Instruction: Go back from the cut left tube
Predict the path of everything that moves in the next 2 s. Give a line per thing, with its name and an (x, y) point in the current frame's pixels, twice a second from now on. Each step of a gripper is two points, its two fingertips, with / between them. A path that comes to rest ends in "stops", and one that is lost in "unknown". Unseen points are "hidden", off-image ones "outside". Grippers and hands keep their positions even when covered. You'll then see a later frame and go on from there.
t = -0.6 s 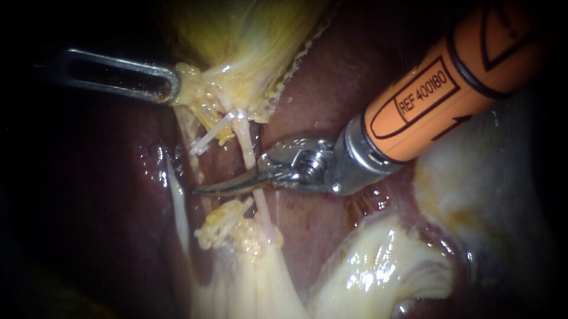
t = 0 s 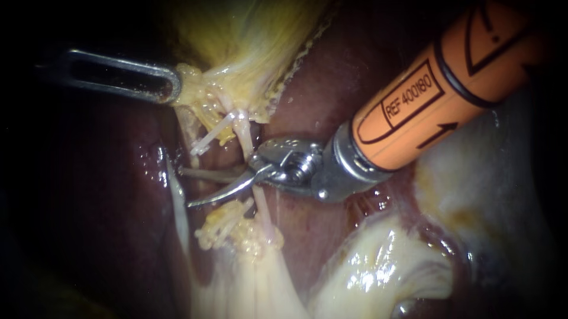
left gripper: (181, 85)/(179, 90) (180, 84)/(178, 90) (195, 88)/(193, 94) (209, 92)/(207, 98) (217, 95)/(216, 100)
right gripper: (179, 170)/(187, 206) (248, 156)/(248, 214) (287, 153)/(287, 213) (326, 150)/(326, 212) (350, 148)/(350, 212)

